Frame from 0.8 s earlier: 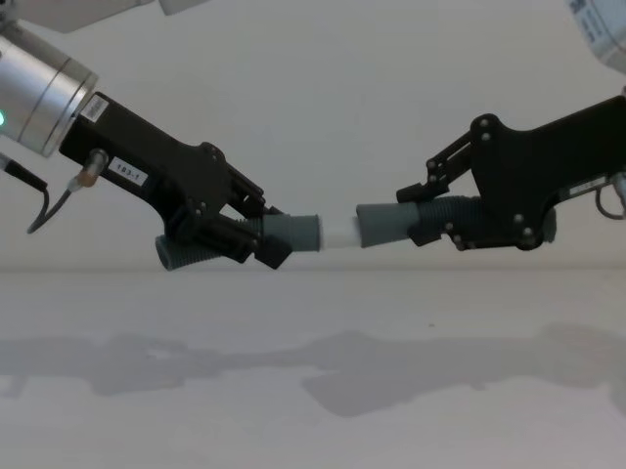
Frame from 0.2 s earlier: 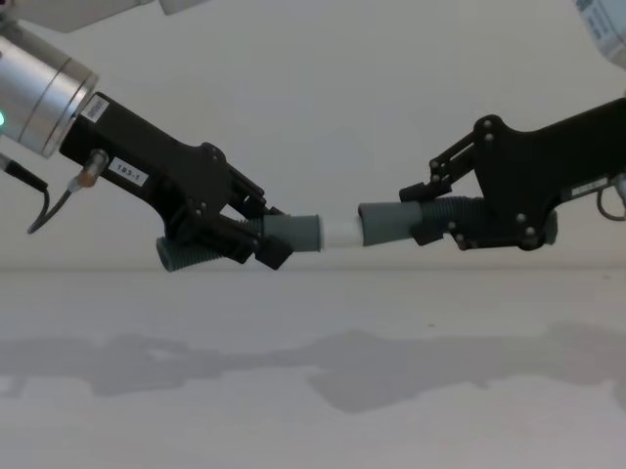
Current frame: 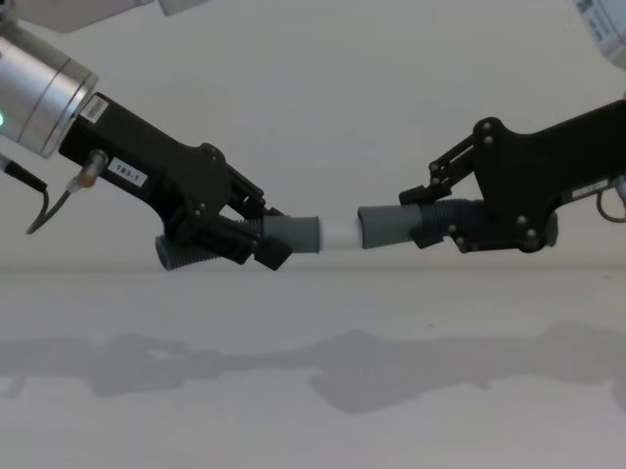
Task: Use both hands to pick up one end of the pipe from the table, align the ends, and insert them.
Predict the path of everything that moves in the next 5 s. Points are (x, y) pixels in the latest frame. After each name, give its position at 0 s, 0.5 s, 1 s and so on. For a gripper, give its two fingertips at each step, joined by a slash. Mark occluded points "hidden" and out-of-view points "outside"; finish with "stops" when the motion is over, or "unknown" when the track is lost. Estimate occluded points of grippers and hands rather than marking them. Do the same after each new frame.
gray corrugated hose: (458, 224) (458, 215) (463, 210) (472, 218) (471, 225) (469, 225) (468, 224) (468, 225) (467, 224) (460, 224) (459, 225)
robot's right gripper: (408, 234)/(400, 207) (405, 229)/(398, 202) (414, 218)/(407, 192) (424, 228)/(416, 203) (422, 238)/(414, 213) (418, 238)/(410, 212) (418, 235)/(409, 209) (418, 239)/(409, 214) (414, 237)/(406, 211) (408, 236)/(400, 210) (407, 239)/(398, 213)

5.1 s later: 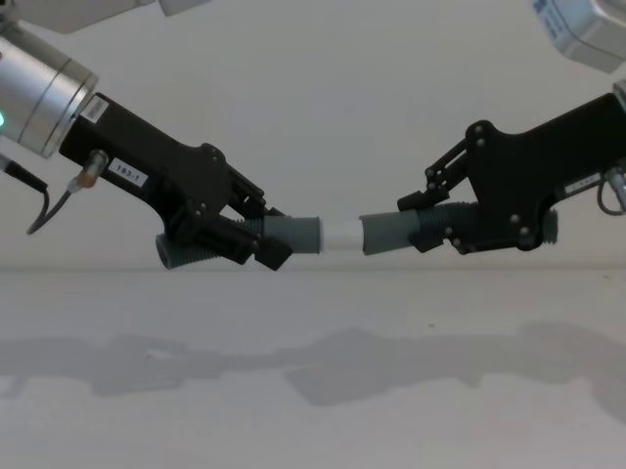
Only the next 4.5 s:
gray corrugated hose: (459, 226) (465, 222) (469, 213) (465, 213) (460, 213) stops
robot's right gripper: (408, 239)/(399, 213) (414, 234)/(406, 209) (418, 226)/(409, 200) (413, 234)/(403, 208) (406, 231)/(397, 205) (403, 226)/(394, 200) (403, 231)/(393, 205) (403, 229)/(394, 203) stops

